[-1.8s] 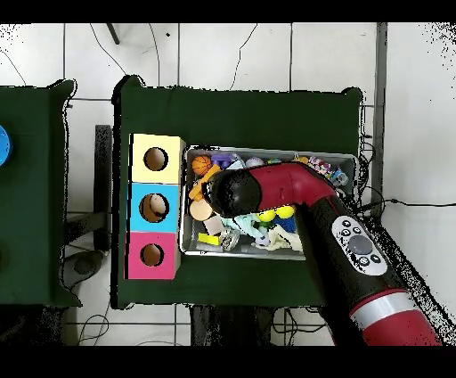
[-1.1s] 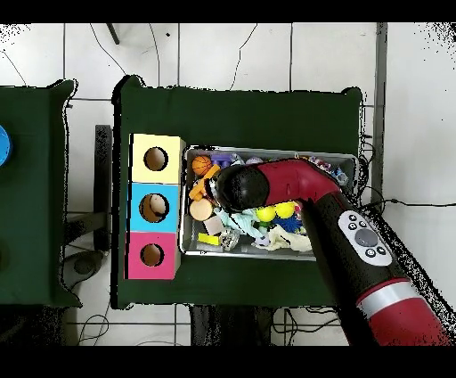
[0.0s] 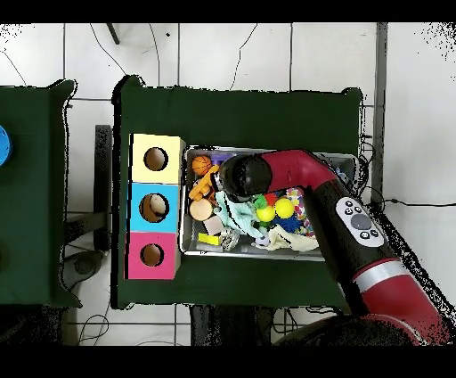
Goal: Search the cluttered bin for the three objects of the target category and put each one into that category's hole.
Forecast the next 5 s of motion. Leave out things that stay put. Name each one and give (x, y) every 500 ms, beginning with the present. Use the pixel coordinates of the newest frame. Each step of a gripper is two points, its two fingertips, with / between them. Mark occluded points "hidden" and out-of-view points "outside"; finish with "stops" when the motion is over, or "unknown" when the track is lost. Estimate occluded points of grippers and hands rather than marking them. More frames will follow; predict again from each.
gripper: (220, 180)/(232, 175) (229, 172)/(241, 168) (232, 171)/(244, 165) (237, 168)/(249, 162) (243, 164)/(256, 157) (241, 158)/(254, 151) (235, 161)/(247, 155) (233, 163)/(244, 157) (234, 160)/(246, 154) (236, 162)/(247, 156) (238, 166)/(249, 160)

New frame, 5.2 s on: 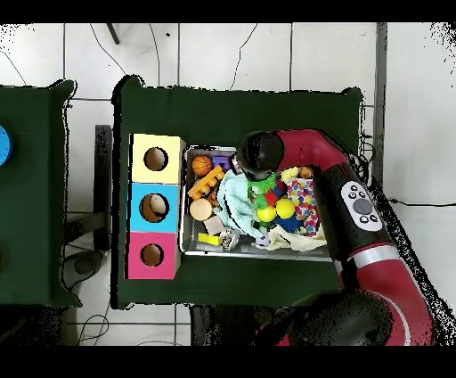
light blue cloth: (238, 202) (238, 202) (238, 201) (237, 200) (236, 200) (236, 201) (236, 205) (236, 209) (235, 211) hidden hidden
gripper: (238, 165)/(247, 160) (242, 164)/(243, 163) (241, 163)/(242, 162) (235, 156)/(237, 156) (231, 152)/(233, 152) (238, 150)/(239, 149) (239, 159)/(240, 158) (240, 170)/(241, 169) (240, 173)/(241, 172) (237, 181)/(238, 180) (230, 195)/(231, 194)

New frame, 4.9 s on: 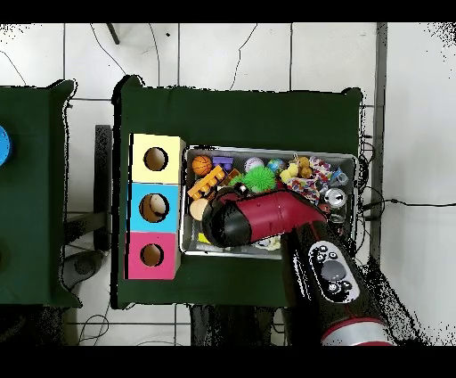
gripper: (231, 192)/(232, 191) (226, 202)/(227, 202) (227, 206)/(228, 205) (228, 207)/(239, 201) (228, 204)/(241, 199) (226, 201)/(239, 196) (226, 198)/(240, 193) (232, 197)/(246, 193) (237, 192)/(251, 188) (234, 185)/(247, 181) (239, 179)/(252, 175)

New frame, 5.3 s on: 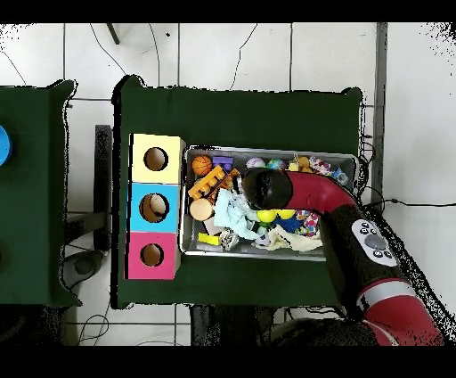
crushed plastic bottle with blue label: hidden hidden hidden (247, 236) (248, 237) (252, 245) stops
gripper: (240, 183)/(252, 180) (233, 196)/(245, 193) (234, 218)/(247, 214) (242, 223)/(255, 219) (249, 228)/(261, 224) (244, 231)/(256, 227) (240, 230)/(252, 226) (242, 227)/(255, 223) (247, 221)/(260, 216) (246, 210)/(259, 205) (242, 209)/(255, 203)

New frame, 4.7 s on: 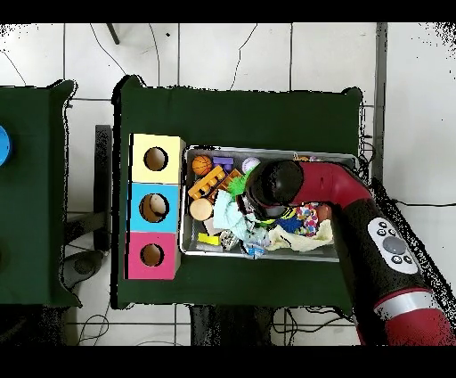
gripper: (246, 209)/(259, 204) (242, 209)/(255, 204) (236, 212)/(250, 205) (239, 218)/(252, 211) (254, 223)/(267, 220) (262, 228)/(275, 225) (254, 225)/(267, 223) (245, 220)/(258, 218) (234, 224)/(247, 222) (234, 229)/(247, 226) (240, 234)/(252, 232)

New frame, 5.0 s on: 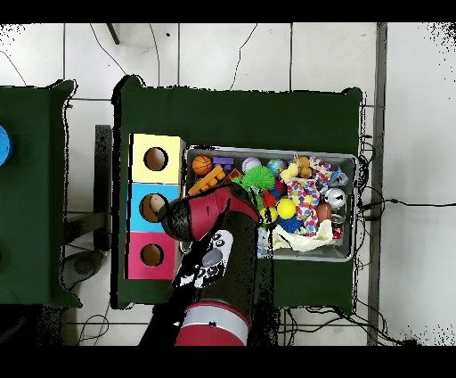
crushed plastic bottle with blue label: (254, 247) (254, 247) (254, 247) (256, 248) (262, 249) (268, 246) (271, 244) (273, 242) hidden hidden hidden
gripper: (240, 234)/(252, 232) (243, 239)/(255, 237) (243, 246)/(255, 244) (245, 249)/(257, 246) (252, 250)/(263, 247) (263, 247)/(268, 246) (268, 244)/(273, 243) (269, 236)/(274, 235) (267, 224)/(273, 224) (249, 217)/(255, 218) (217, 192)/(223, 193)

